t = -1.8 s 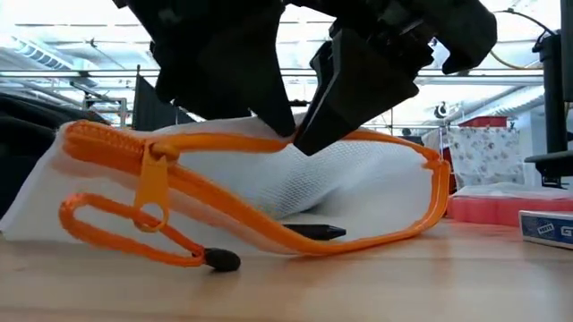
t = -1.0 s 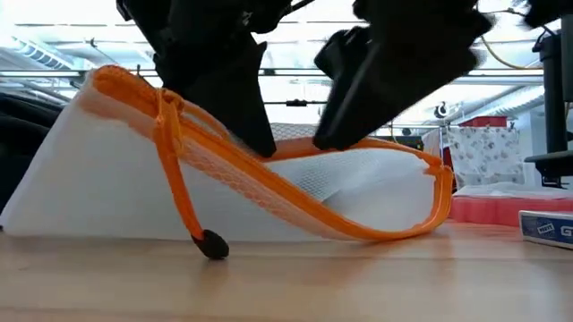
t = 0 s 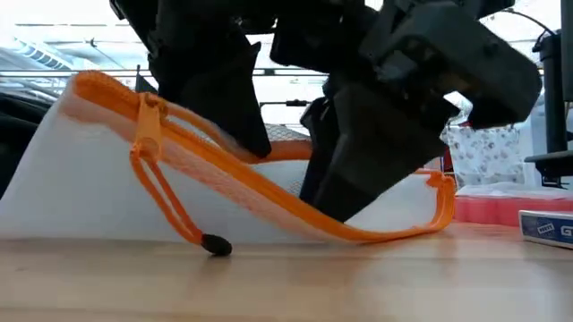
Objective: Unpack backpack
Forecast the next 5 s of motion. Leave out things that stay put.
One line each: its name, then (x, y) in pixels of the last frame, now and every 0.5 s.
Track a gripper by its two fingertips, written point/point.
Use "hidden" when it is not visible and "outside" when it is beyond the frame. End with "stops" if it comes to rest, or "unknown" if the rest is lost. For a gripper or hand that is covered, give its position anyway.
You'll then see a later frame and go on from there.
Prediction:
white mesh pouch with orange zipper: (213, 177) (210, 179) (204, 181) (195, 179) (189, 179) (183, 179) (178, 174) stops
left gripper: (264, 157)/(259, 157) (260, 156)/(254, 157) (256, 155)/(251, 156) (252, 154)/(247, 155) (246, 156)/(240, 156) (239, 157)/(233, 158) (235, 150)/(230, 151) (236, 144)/(231, 145) (238, 143)/(232, 144) stops
right gripper: (329, 227)/(303, 207) (324, 234)/(294, 216) (319, 236)/(288, 218) (319, 228)/(299, 217) (316, 193)/(302, 184) (314, 158)/(305, 151) (309, 161)/(302, 154) (294, 189)/(286, 182) (274, 198)/(266, 190) (274, 205)/(265, 195) (278, 211)/(269, 200)

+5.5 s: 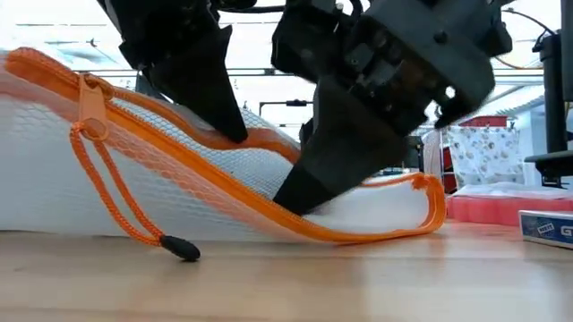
white mesh pouch with orange zipper: (181, 170) (181, 170) (181, 170) (181, 171) (181, 171) (180, 171) (180, 171) (180, 172) (180, 172) (182, 168) (195, 165)
black pen: hidden hidden hidden hidden hidden hidden hidden hidden hidden (258, 182) (454, 148)
right gripper: (283, 217)/(273, 206) (278, 207)/(270, 198) (280, 209)/(270, 199) (284, 215)/(271, 202) (285, 219)/(271, 204) (297, 224)/(279, 208) (294, 224)/(278, 208) (294, 225)/(277, 210) (297, 218)/(282, 205) (322, 180)/(312, 174) (530, 111)/(519, 107)

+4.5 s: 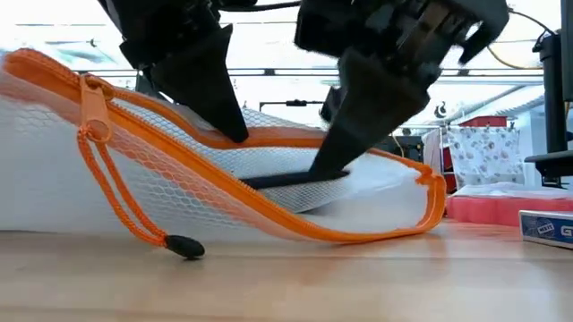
white mesh pouch with orange zipper: (182, 168) (195, 165) (197, 166) (194, 166) (190, 166) (185, 166) (201, 147) (229, 114) (241, 79) (227, 41) (207, 30)
black pen: (258, 182) (454, 148) (540, 109) (522, 108) (534, 119) (543, 190) (544, 220) (541, 223) stops
black pen: hidden hidden hidden hidden hidden hidden hidden hidden (168, 184) (185, 127) (195, 93)
right gripper: (322, 180)/(312, 174) (530, 111)/(519, 107) (571, 73)/(571, 70) (571, 77)/(571, 74) outside outside outside outside (352, 73)/(346, 64) (282, 72)/(274, 59) (229, 79)/(220, 64)

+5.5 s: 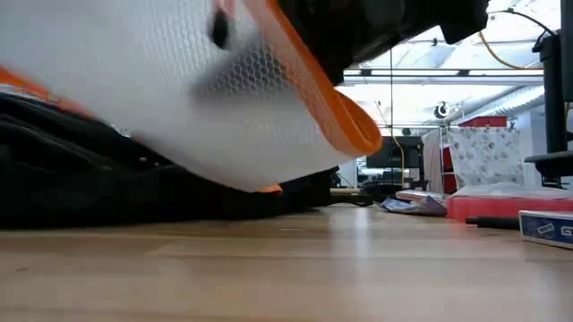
white mesh pouch with orange zipper: (175, 63) (157, 87) (148, 115) (151, 116) (155, 116) (159, 114) (159, 113) (161, 113) (179, 106) (195, 110) (196, 123)
left gripper: outside outside (214, 41)/(209, 45) (225, 27)/(220, 30) (236, 12)/(231, 15) (243, 6)/(238, 10) (241, 5)/(236, 9) (236, 5)/(231, 9) outside outside (234, 24)/(229, 27)
right gripper: (199, 100)/(191, 88) (210, 116)/(201, 103) (227, 185)/(218, 162) (221, 192)/(211, 165) (213, 194)/(202, 165) (216, 197)/(204, 172) (222, 201)/(212, 185) (245, 179)/(238, 170) (300, 99)/(293, 93) (388, 32)/(379, 27) (482, 74)/(476, 70)

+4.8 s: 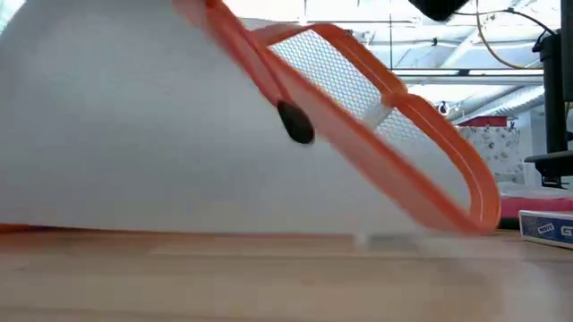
white mesh pouch with orange zipper: (197, 121) (194, 125) (191, 128) (188, 130) (185, 131) (179, 132) (188, 132) (210, 127) stops
black pen: hidden hidden (541, 208) (541, 214) (541, 223) stops
left gripper: (235, 22)/(229, 25) (233, 26)/(228, 29) (233, 31)/(228, 34) (234, 36)/(229, 39) (232, 41)/(227, 44) (229, 48)/(224, 51) (226, 54)/(220, 56) (240, 46)/(235, 49) (237, 43)/(232, 46) stops
right gripper: (442, 21)/(433, 16) (524, 130)/(521, 126) (571, 196)/(571, 191) (571, 191)/(571, 186) (571, 183)/(571, 179) outside outside outside outside outside outside

